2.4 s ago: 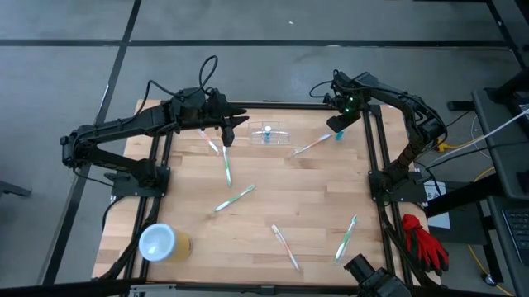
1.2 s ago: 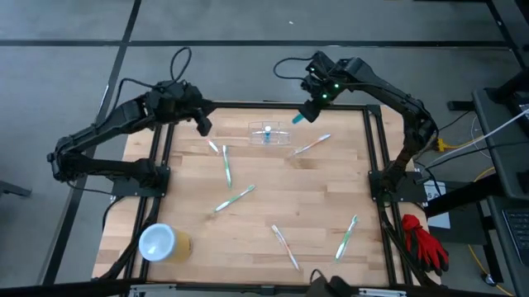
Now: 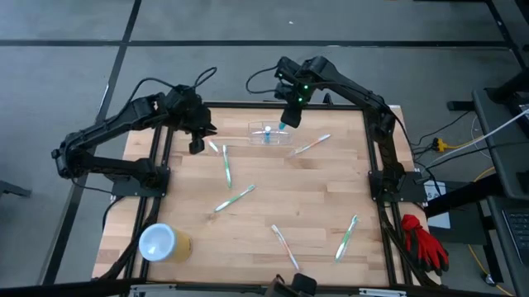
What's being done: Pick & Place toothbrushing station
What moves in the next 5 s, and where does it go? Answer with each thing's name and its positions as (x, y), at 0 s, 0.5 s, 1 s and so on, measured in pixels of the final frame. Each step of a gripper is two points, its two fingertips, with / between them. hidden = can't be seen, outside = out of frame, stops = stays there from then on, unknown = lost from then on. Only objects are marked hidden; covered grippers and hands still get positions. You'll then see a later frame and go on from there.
small blue bottle with white cap: (283, 122) (280, 121) (277, 119) (274, 118) hidden hidden hidden hidden hidden hidden (274, 135)
robot's right gripper: (288, 119)/(290, 115) (286, 117)/(288, 112) (280, 124)/(282, 120) (279, 115)/(281, 111) (280, 119)/(282, 115) (279, 119)/(280, 114) (278, 127)/(279, 122) (275, 126)/(276, 122) stops

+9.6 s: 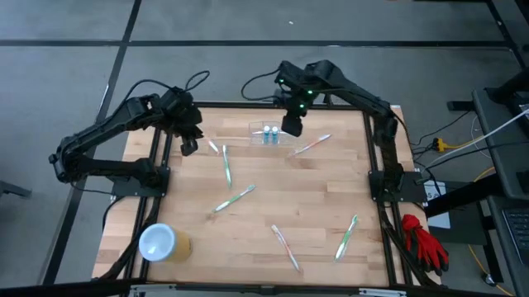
orange and white toothbrush: (206, 137) (206, 137) (206, 137) (206, 137) (206, 137) (206, 137) (206, 137) (206, 137) (206, 137) (207, 137) (221, 131)
robot's left gripper: (203, 134)/(204, 137) (181, 137)/(184, 138) (206, 128)/(208, 126) (194, 92)/(194, 91) (187, 116)/(188, 116) (201, 125)/(202, 125) (194, 125)/(194, 124) (194, 127)/(198, 124) (196, 130)/(200, 126) (199, 128)/(199, 128) (213, 120)/(213, 120)
robot's right gripper: (284, 130)/(286, 122) (288, 139)/(290, 129) (295, 138)/(296, 128) (296, 136)/(297, 126) (296, 138)/(296, 128) (295, 138)/(294, 127) (292, 137)/(292, 127) (290, 138)/(289, 128) stops

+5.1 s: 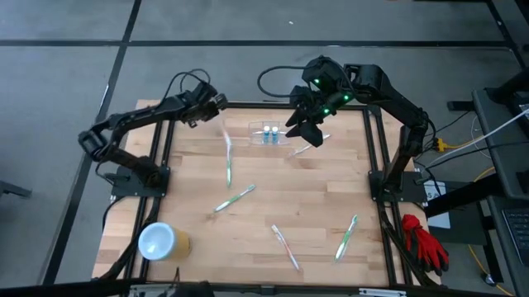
orange and white toothbrush: (224, 130) (234, 118) (245, 106) (252, 113) (253, 119) (257, 119) stops
robot's left gripper: (218, 113)/(218, 113) (231, 91)/(231, 91) (241, 98)/(241, 98) (249, 104)/(249, 104) (251, 108)/(253, 108) (253, 102)/(260, 102) (222, 87)/(231, 91) (226, 113)/(232, 120) (232, 112)/(238, 119) (233, 108)/(239, 115) (234, 108)/(240, 116)
robot's right gripper: (287, 136)/(287, 126) (286, 135)/(286, 126) (286, 135)/(286, 126) (286, 137)/(286, 128) (285, 141)/(285, 132) (294, 145)/(294, 134) (320, 152)/(320, 142) (320, 147)/(322, 138) (324, 135)/(323, 125) (321, 144)/(317, 136) (321, 144)/(318, 136)

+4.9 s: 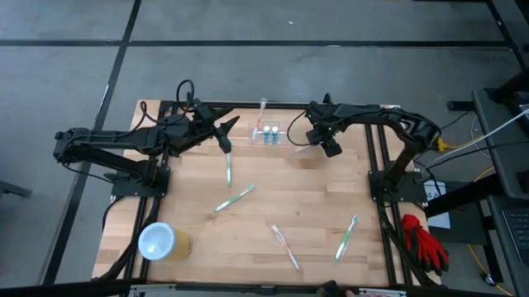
robot's right gripper: (322, 145)/(318, 137) (323, 141)/(320, 132) (322, 139)/(321, 134) (322, 140)/(322, 140) (323, 144)/(323, 144) (323, 140)/(323, 140) (322, 147)/(321, 141) (321, 152)/(319, 142) (320, 150)/(320, 144) (320, 149)/(320, 148) (323, 153)/(323, 152)

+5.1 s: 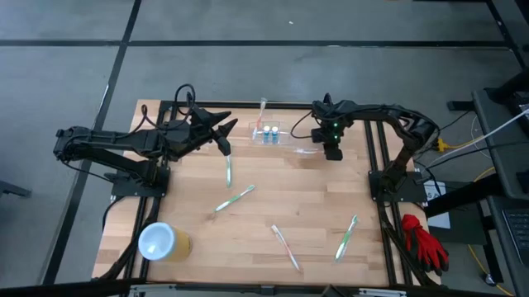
orange and white toothbrush: (315, 151) (307, 138) (299, 125) (292, 114) (290, 110) (284, 110) (281, 111) stops
robot's left gripper: (232, 112)/(238, 119) (227, 110)/(233, 116) (224, 114)/(230, 119) (258, 113)/(262, 118) (272, 109)/(276, 116) (282, 108)/(286, 116) (283, 108)/(287, 115) (283, 107)/(286, 113) stops
robot's right gripper: (325, 153)/(325, 153) (323, 158)/(323, 157) (306, 137)/(306, 136) (299, 121)/(299, 120) (296, 119)/(296, 118) (293, 119)/(293, 118) (289, 122)/(290, 121) (289, 120)/(290, 119) (289, 120)/(290, 119) (289, 124)/(290, 118) (288, 126)/(289, 117)

